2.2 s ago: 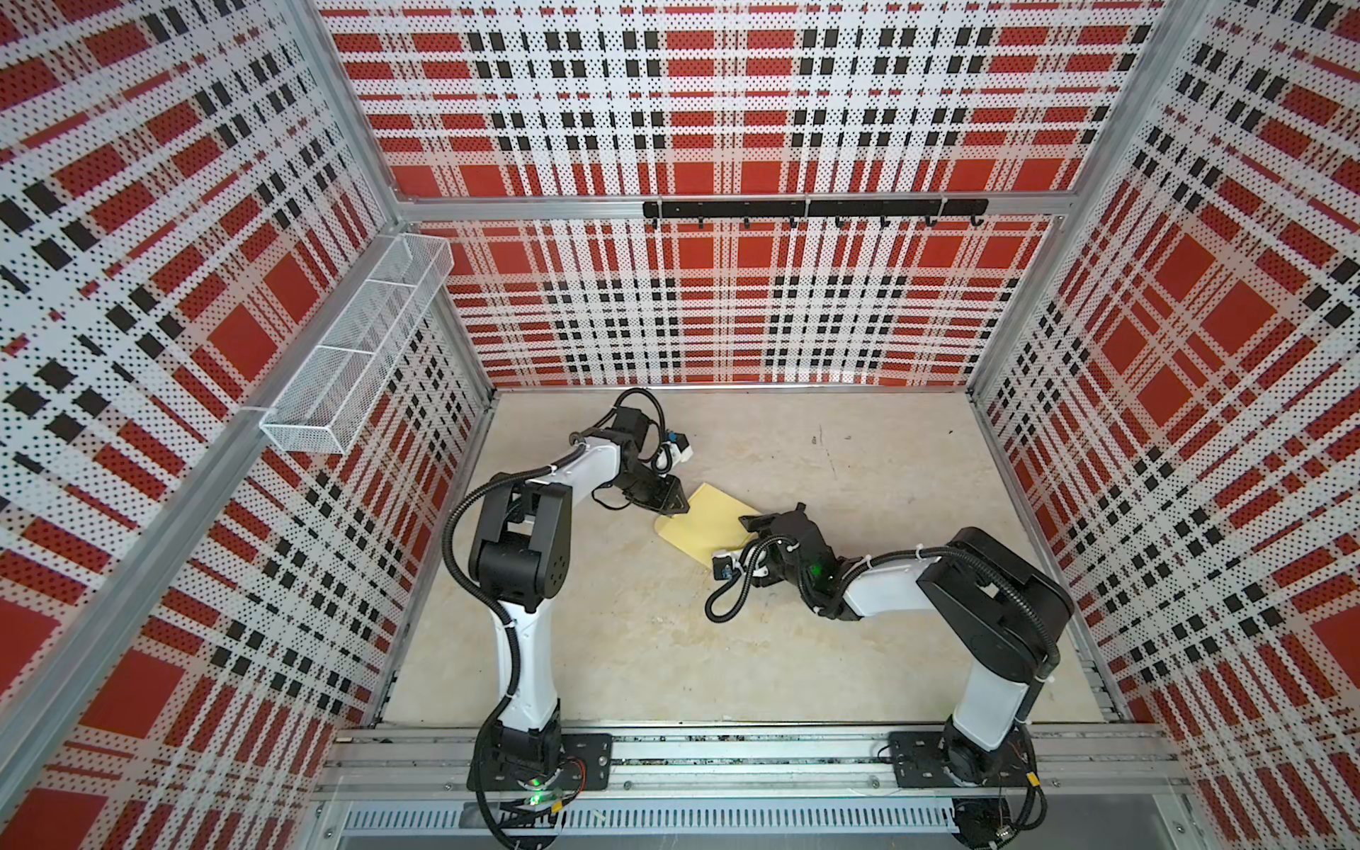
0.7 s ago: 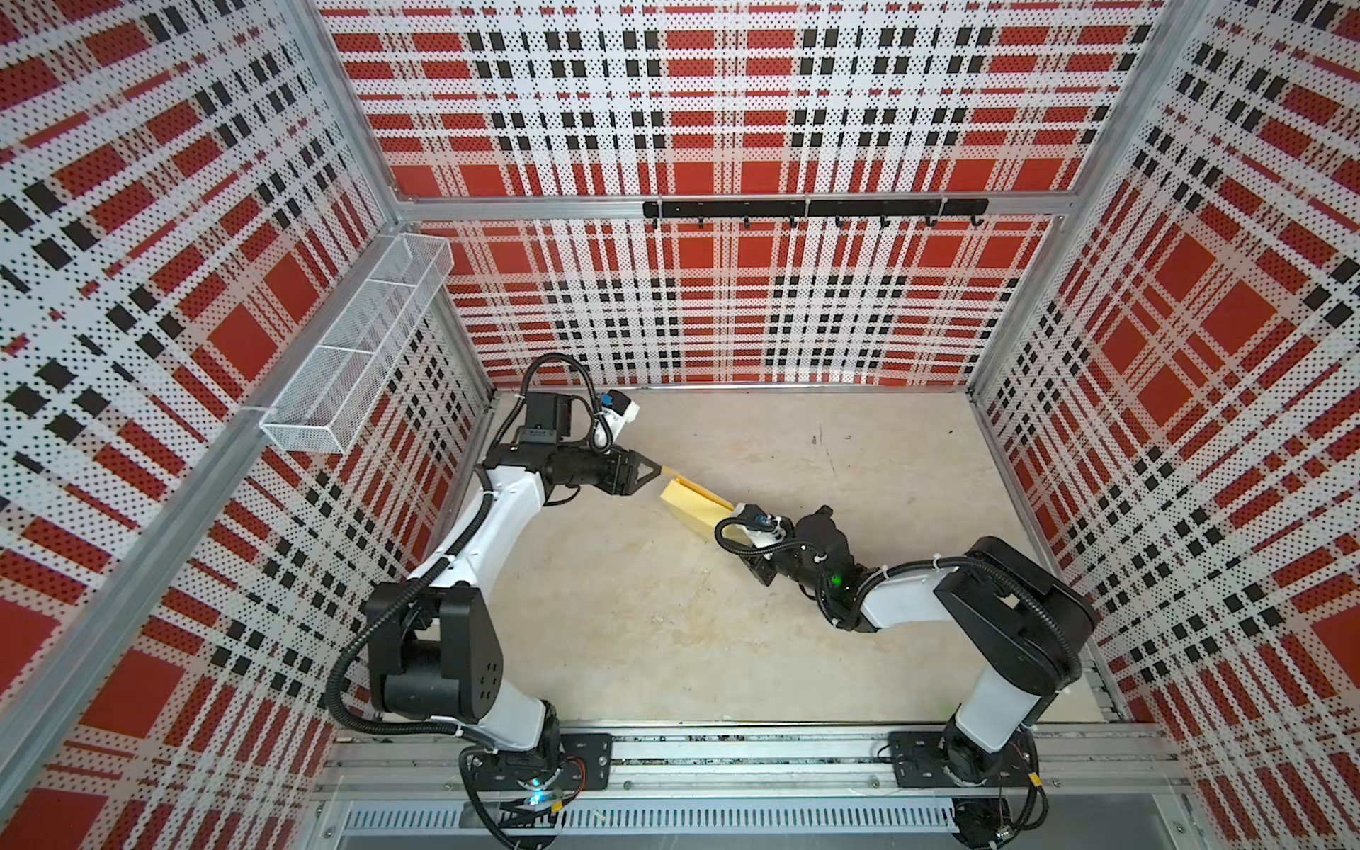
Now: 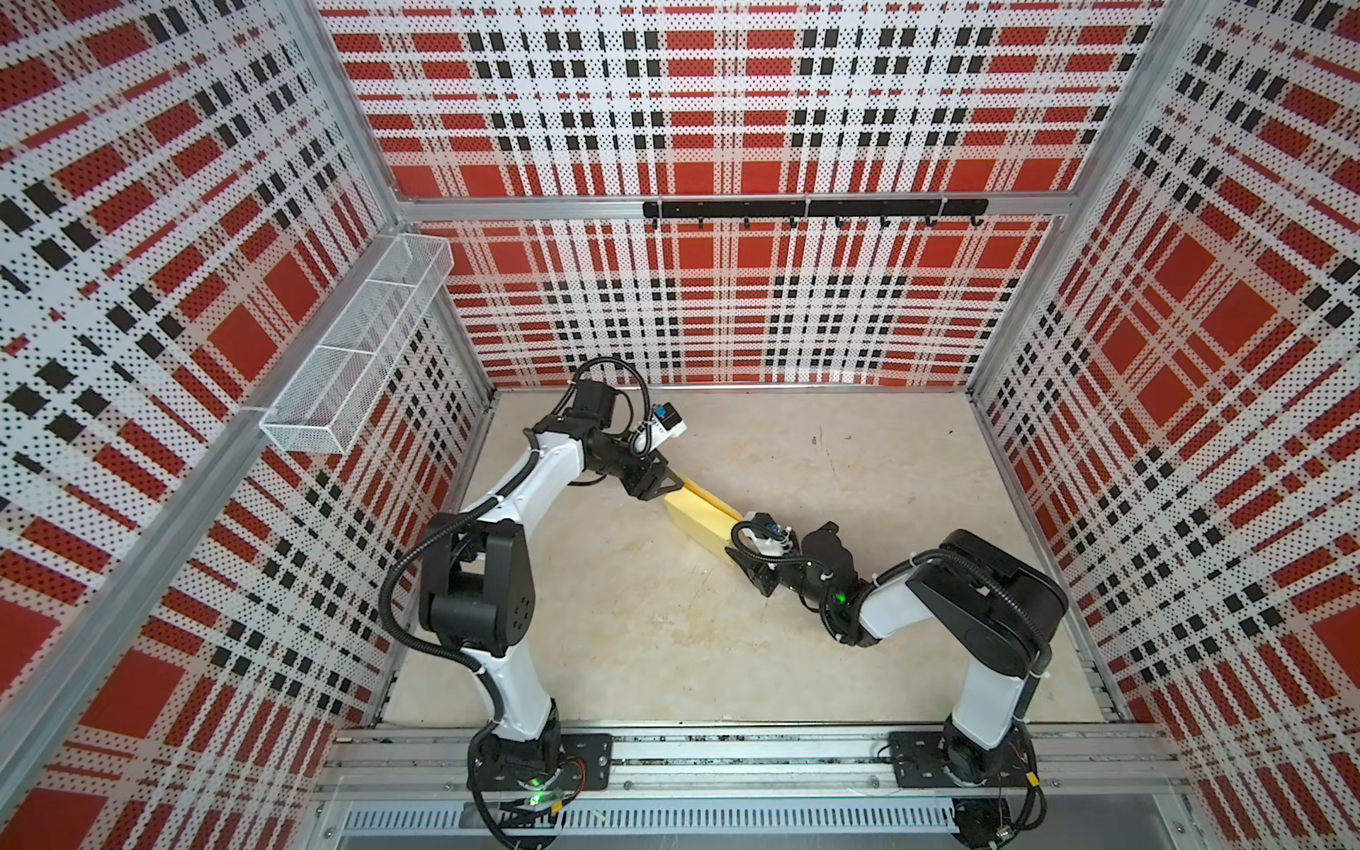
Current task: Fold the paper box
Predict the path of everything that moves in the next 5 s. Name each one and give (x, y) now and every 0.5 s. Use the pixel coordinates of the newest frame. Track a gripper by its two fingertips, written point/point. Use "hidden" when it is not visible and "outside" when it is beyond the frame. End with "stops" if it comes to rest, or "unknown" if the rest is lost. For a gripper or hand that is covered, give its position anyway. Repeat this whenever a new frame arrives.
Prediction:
robot's left gripper: (669, 465)/(682, 485) (678, 467)/(687, 492) (715, 458)/(710, 487) (712, 494)/(707, 507) (710, 501)/(708, 506) (707, 512)/(705, 517) (708, 512)/(705, 519) (711, 492)/(706, 510) (676, 475)/(686, 501) (656, 471)/(670, 494) (667, 470)/(681, 493)

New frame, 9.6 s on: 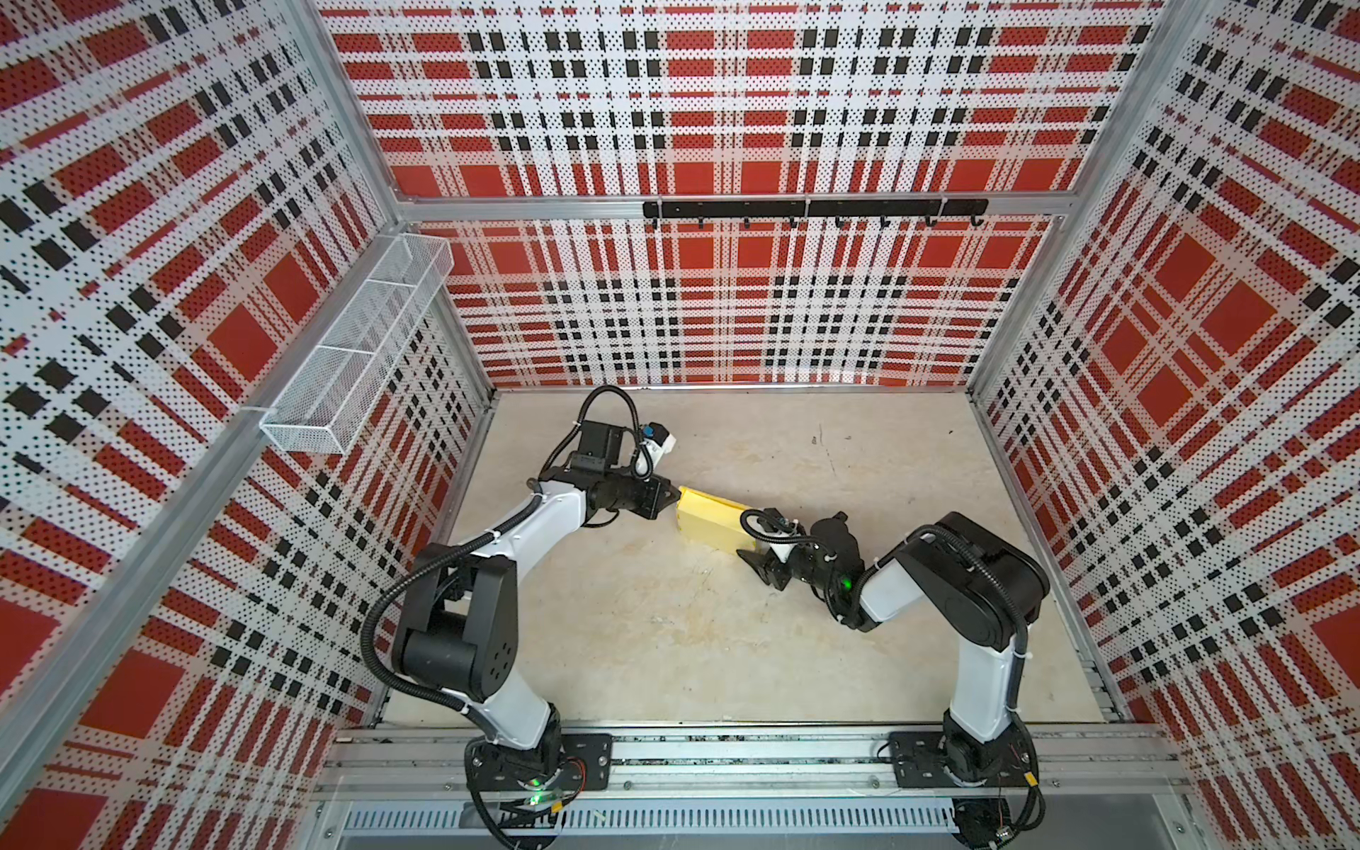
robot's right gripper: (739, 552)/(754, 530) (755, 559)/(774, 537) (771, 542)/(794, 527) (766, 523)/(785, 515) (768, 525)/(780, 521) (768, 521)/(771, 520) (764, 518)/(766, 518) stops

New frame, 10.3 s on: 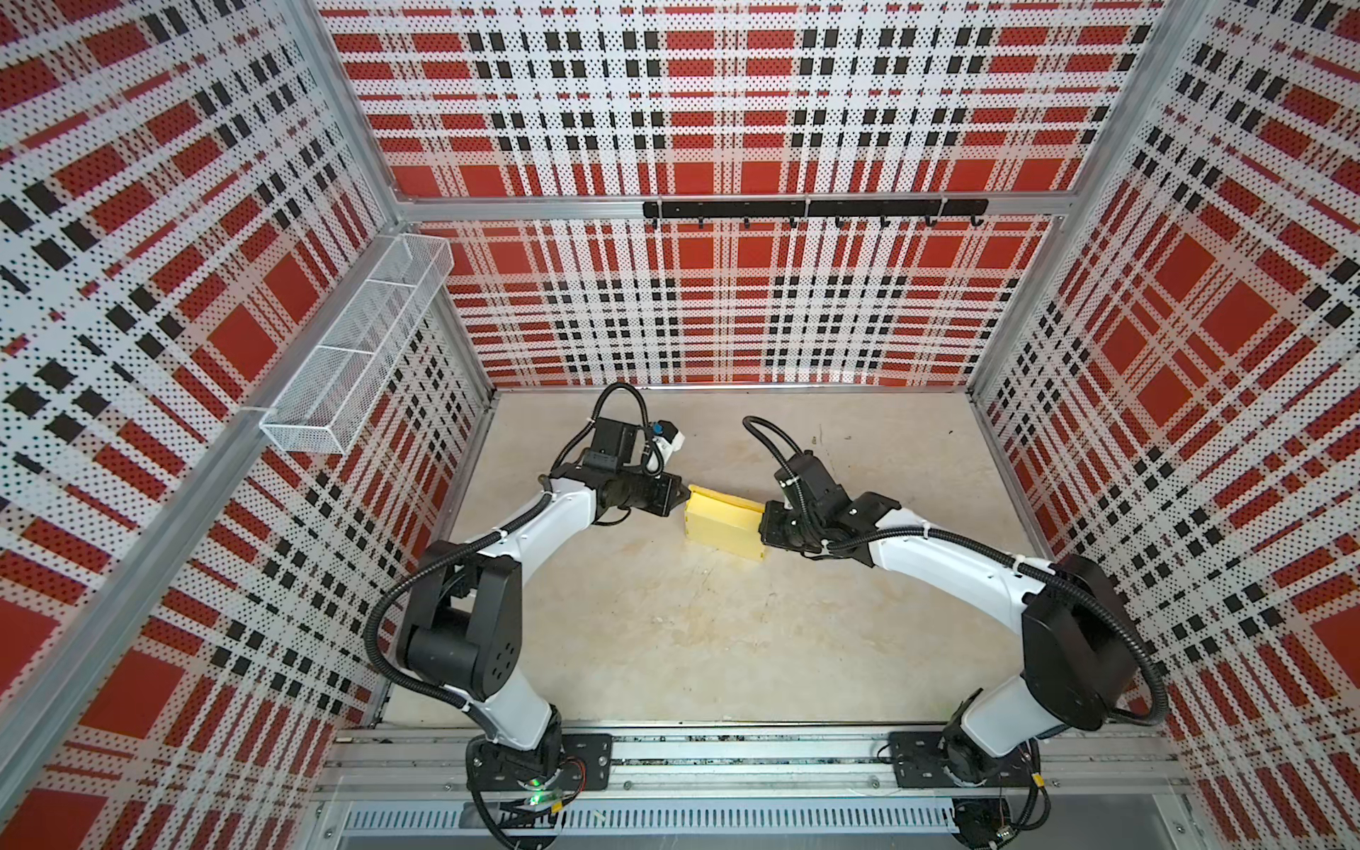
robot's right gripper: (761, 528)/(769, 530) (766, 531)/(784, 535) (769, 514)/(779, 517) (768, 520)/(777, 522) (767, 523)/(774, 526) (770, 525)/(771, 526) (771, 523)/(773, 523) (769, 529)/(783, 534) (775, 498)/(785, 501) (765, 502)/(768, 503) (761, 506)/(767, 507)

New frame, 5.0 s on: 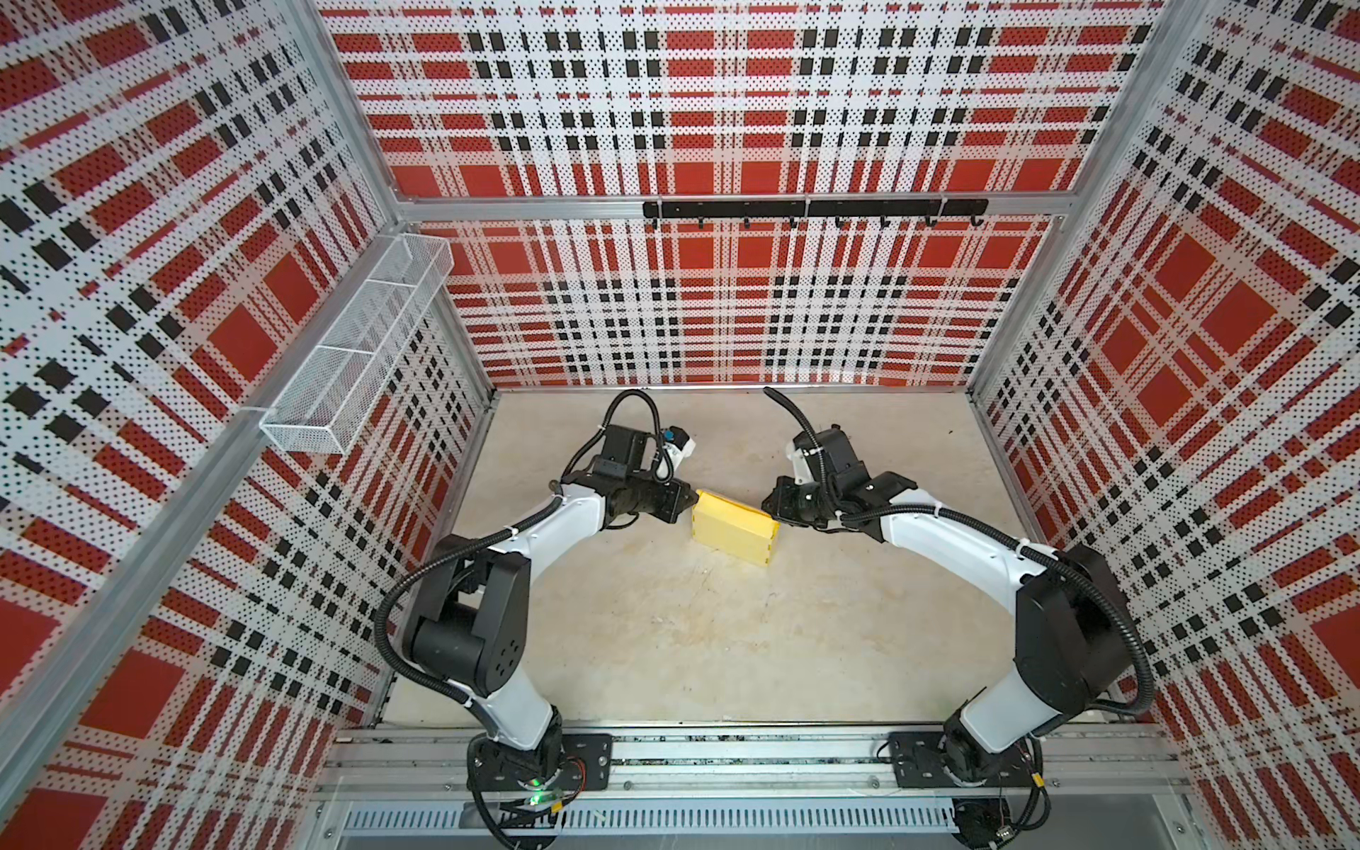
robot's right gripper: (762, 507)/(767, 508) (753, 507)/(759, 508) (750, 512)/(755, 512) (747, 517)/(753, 517) (747, 519)/(752, 519) (746, 523)/(751, 523) (724, 509)/(734, 508) (724, 522)/(730, 520) stops

